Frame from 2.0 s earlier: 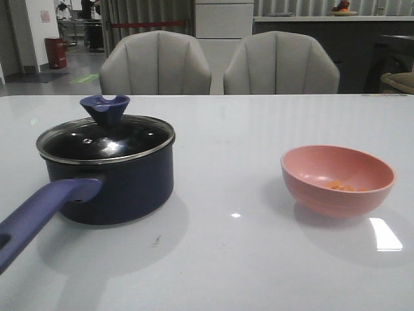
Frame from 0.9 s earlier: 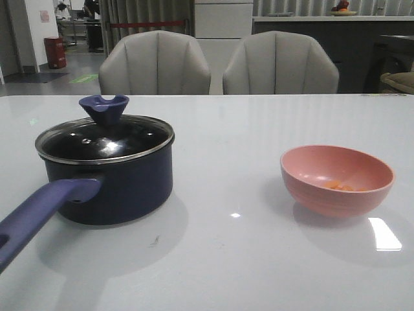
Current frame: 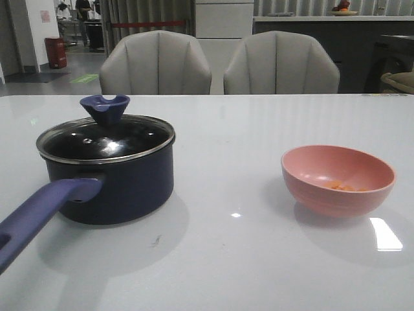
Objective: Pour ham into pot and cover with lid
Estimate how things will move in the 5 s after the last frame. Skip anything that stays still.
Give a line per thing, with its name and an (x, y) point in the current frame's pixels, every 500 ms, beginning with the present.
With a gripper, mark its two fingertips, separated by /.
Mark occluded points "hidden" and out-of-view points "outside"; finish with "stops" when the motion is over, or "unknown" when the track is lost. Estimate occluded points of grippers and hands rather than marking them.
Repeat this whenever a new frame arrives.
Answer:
glass lid with blue knob: (106, 133) (106, 133) (106, 133) (106, 133) (106, 133) (106, 133) (106, 129) (103, 108) (70, 104) (1, 121) hidden
robot's left gripper: outside outside outside/(40, 58) (93, 90)/(142, 85) (129, 123)/(174, 123) (135, 152)/(182, 152) (142, 163)/(176, 163) (146, 143)/(178, 143) (88, 104)/(124, 106) outside outside

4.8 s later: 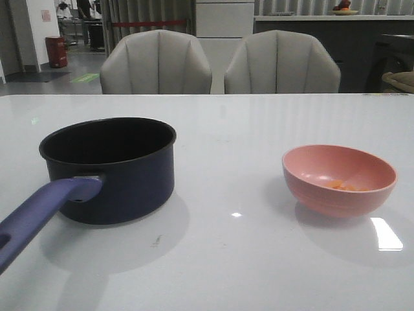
robot's left gripper: outside outside outside/(4, 238) outside/(37, 168) outside/(2, 99) outside outside outside stops
robot's right gripper: outside outside outside outside outside outside outside outside outside (405, 89)/outside (348, 141)/(375, 147)

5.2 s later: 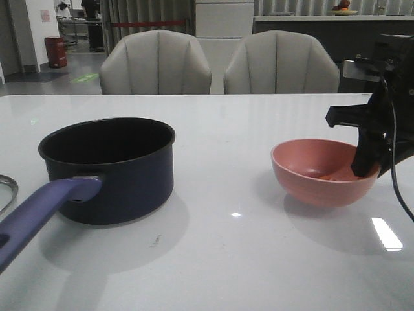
pink bowl: (326, 172) (287, 107) (174, 57) (119, 61) (97, 91) (94, 89) (116, 39) (278, 47) (330, 135) (340, 167) (341, 186)
orange ham slices: (331, 181) (285, 117) (172, 84) (127, 97) (115, 138) hidden hidden hidden hidden hidden hidden
robot's right gripper: (351, 142)/(364, 144) (320, 77)/(332, 79) outside outside (115, 11)/outside (109, 8)/outside outside outside (361, 95)/(374, 97) (353, 140)/(365, 141) (348, 136)/(376, 138)

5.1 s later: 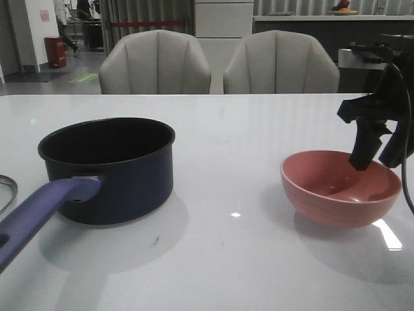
glass lid with blue knob: (7, 194) (7, 194) (7, 194) (7, 194) (7, 194) (7, 194) (7, 194) (7, 194) (6, 192) (6, 191) (8, 148)
robot's right gripper: (349, 132)/(377, 133) outside outside outside outside outside outside stops

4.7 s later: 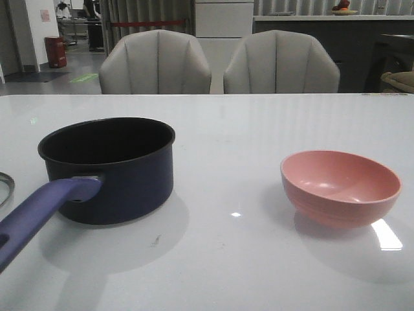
glass lid with blue knob: (6, 189) (13, 113) (91, 96) (98, 110) (105, 124) (107, 131) stops
robot's left gripper: outside outside/(17, 158) (126, 129)/(156, 131) (134, 151)/(162, 157) (145, 162)/(173, 167) (144, 162)/(174, 167) (138, 164)/(174, 171) (105, 73)/(147, 76) outside/(42, 34) outside outside

